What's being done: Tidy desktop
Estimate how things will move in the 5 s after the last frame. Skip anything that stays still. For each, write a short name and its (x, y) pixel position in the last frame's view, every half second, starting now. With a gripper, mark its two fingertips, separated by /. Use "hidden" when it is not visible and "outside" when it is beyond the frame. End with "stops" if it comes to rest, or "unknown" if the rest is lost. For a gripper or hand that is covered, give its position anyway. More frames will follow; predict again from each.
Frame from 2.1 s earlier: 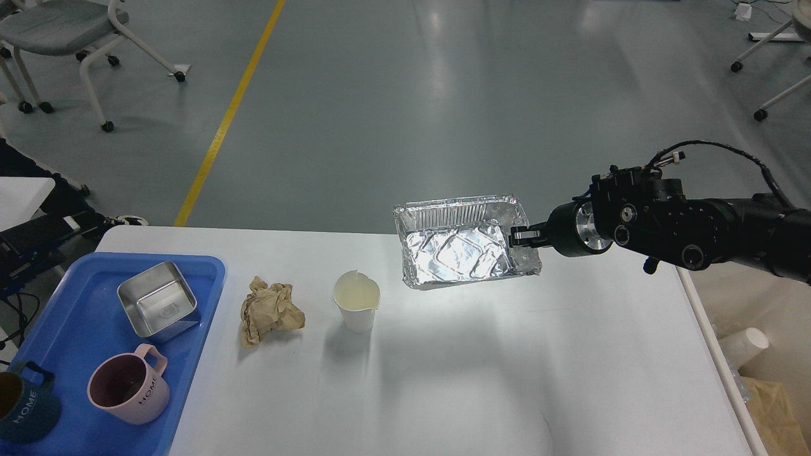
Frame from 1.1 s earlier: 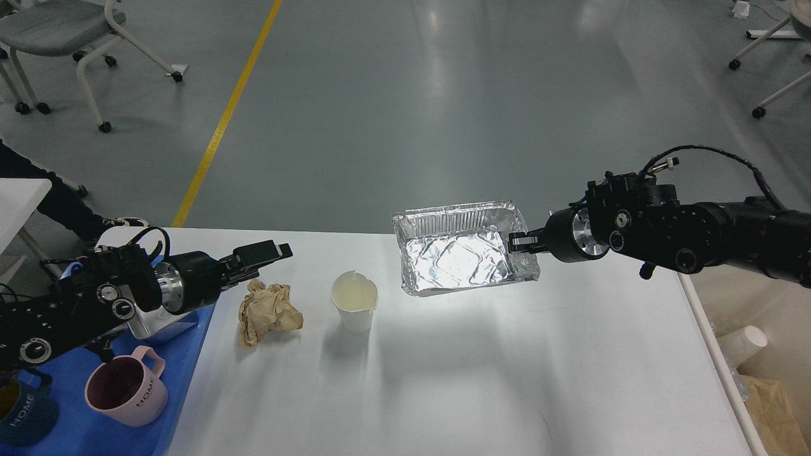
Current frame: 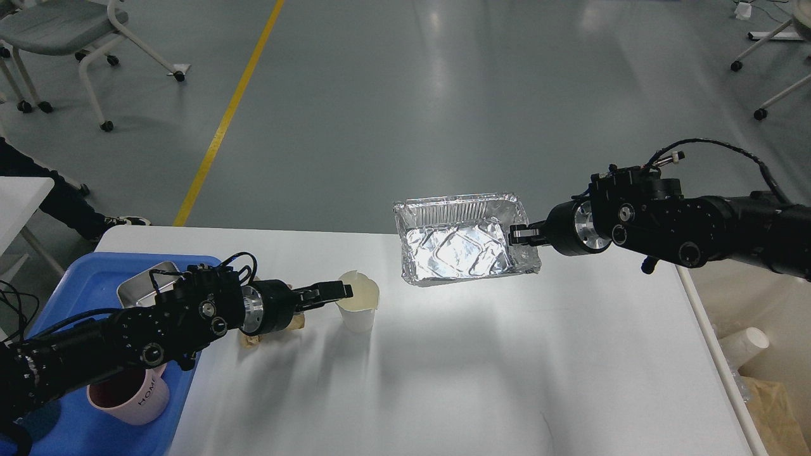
aluminium foil tray: (465, 239) (466, 239) (467, 240) (469, 254) (446, 283) (425, 299) (416, 294) (407, 289) (403, 286) (399, 290) (397, 291)
white paper cup: (356, 301) (358, 306) (357, 310) (311, 271) (246, 206) (331, 180) (372, 216) (411, 253) (413, 260) (407, 269) (399, 287)
robot's left gripper: (348, 290)/(327, 297) (348, 301)/(342, 303) (349, 312)/(349, 312) (294, 273)/(294, 273) (195, 192)/(195, 192) (321, 178)/(321, 178) (392, 248)/(392, 248) (395, 250)/(394, 250) (411, 252)/(383, 250) (423, 228)/(394, 231) (435, 206)/(405, 211)
robot's right gripper: (508, 239)/(508, 239) (508, 239)/(508, 239) (507, 239)/(507, 239) (515, 254)/(515, 254) (486, 282)/(486, 282) (468, 293)/(468, 293) (461, 286)/(461, 286) (450, 283)/(450, 283) stops

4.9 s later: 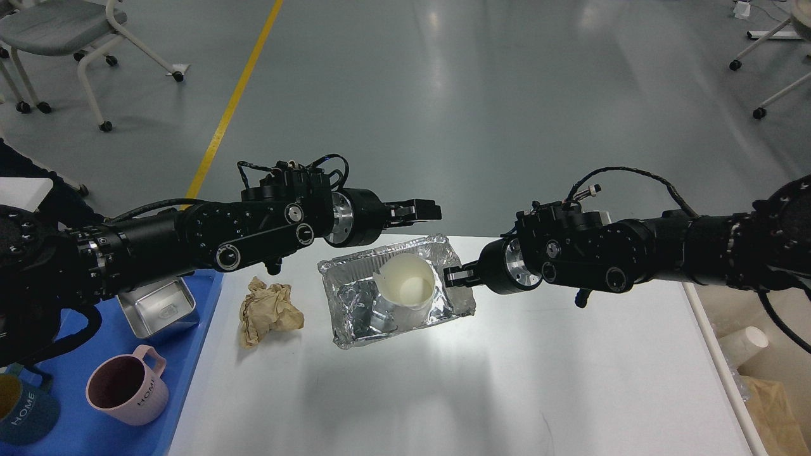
aluminium foil tray: (397, 291) (398, 291) (407, 297) (410, 300) (409, 301) (408, 300) stops
white paper cup: (405, 282) (377, 301) (397, 309) (399, 313) (398, 314) stops
robot's left gripper: (438, 210)/(409, 215) (408, 197)/(378, 205) (310, 195)/(281, 208) (152, 216)/(122, 236) (85, 233)/(53, 257) (25, 242)/outside (50, 249)/(24, 279) (205, 265)/(169, 285) (250, 269)/(213, 285) (269, 291)/(232, 305) (274, 308)/(253, 314)
robot's right gripper: (444, 281)/(444, 281) (446, 283)/(446, 283) (455, 290)/(455, 290) (457, 292)/(457, 292) (456, 295)/(456, 295) (455, 292)/(455, 292) stops

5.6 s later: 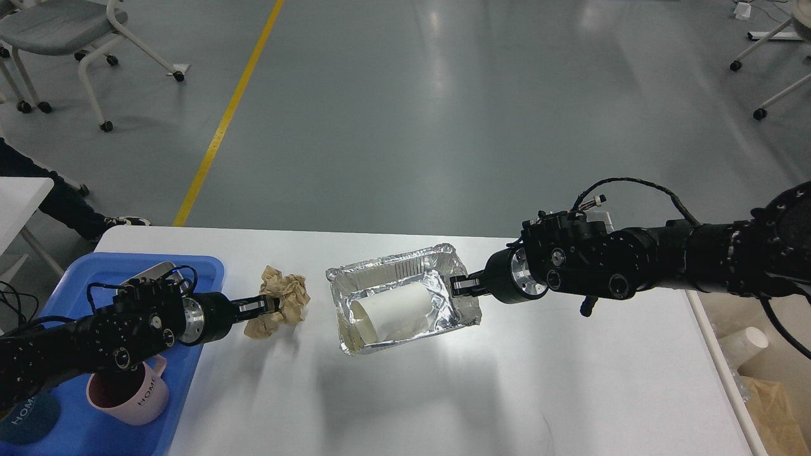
aluminium foil tray: (403, 299) (402, 299) (394, 302) (387, 303) (386, 302) (384, 299) (384, 297) (385, 295) (386, 290) (387, 279) (450, 245)
white paper cup: (392, 314) (391, 315) (382, 317) (375, 318) (375, 318) (373, 315) (373, 312) (375, 311) (375, 306) (375, 293) (438, 252)
crumpled brown paper: (278, 303) (165, 226) (119, 203) (248, 195) (336, 215) (361, 237) (369, 251) (360, 258) (356, 258) (354, 245) (430, 203)
robot's left gripper: (269, 297)/(269, 297) (153, 222)/(152, 222) (84, 199)/(84, 199) (256, 195)/(256, 195) (333, 216)/(333, 216) (357, 237)/(357, 237) (368, 253)/(367, 252) (358, 272)/(333, 259) (364, 239)/(327, 226) (334, 173)/(297, 178) (176, 98)/(180, 146)
robot's right gripper: (451, 291)/(451, 291) (448, 293)/(448, 293) (442, 292)/(442, 292) (434, 293)/(434, 293) (435, 294)/(435, 294) (432, 291)/(432, 291) (432, 289)/(432, 289) (433, 286)/(433, 286) (433, 285)/(433, 285) (435, 278)/(435, 278) (475, 247)/(475, 247)

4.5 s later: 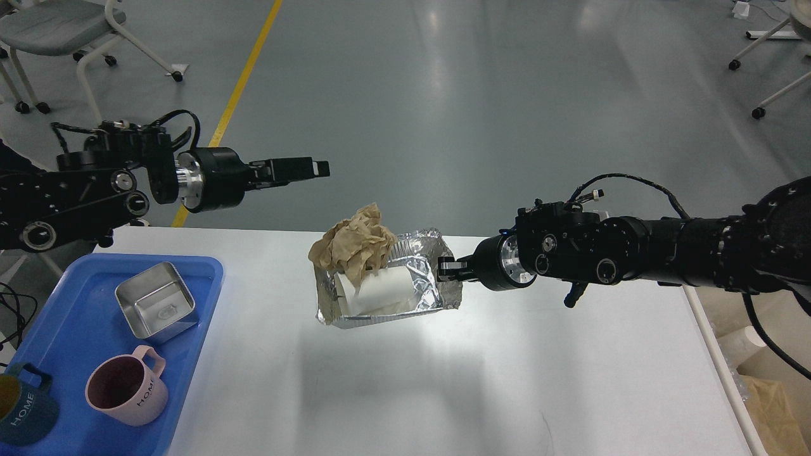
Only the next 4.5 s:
aluminium foil tray: (387, 279) (451, 245) (541, 212) (659, 221) (750, 262) (772, 327) (724, 346) (725, 347) hidden (722, 346)
white paper cup: (375, 293) (440, 251) (530, 213) (647, 219) (741, 257) (777, 320) hidden hidden hidden hidden
crumpled brown paper: (354, 244) (432, 202) (534, 166) (664, 179) (760, 224) (794, 302) (735, 336) (732, 337) hidden (731, 336)
robot's left gripper: (332, 170)/(295, 176) (173, 98)/(178, 147) (84, 160)/(127, 201) (106, 174)/(157, 206) (102, 182)/(156, 212) (99, 182)/(152, 212) (113, 159)/(164, 191) (103, 162)/(155, 194) (134, 168)/(185, 197) (189, 180)/(239, 206)
robot's right gripper: (436, 277)/(436, 277) (476, 246)/(476, 246) (581, 227)/(581, 227) (707, 256)/(707, 256) (794, 314)/(794, 314) outside outside (802, 143)/(780, 194) (665, 111)/(612, 141) (654, 155)/(600, 181)

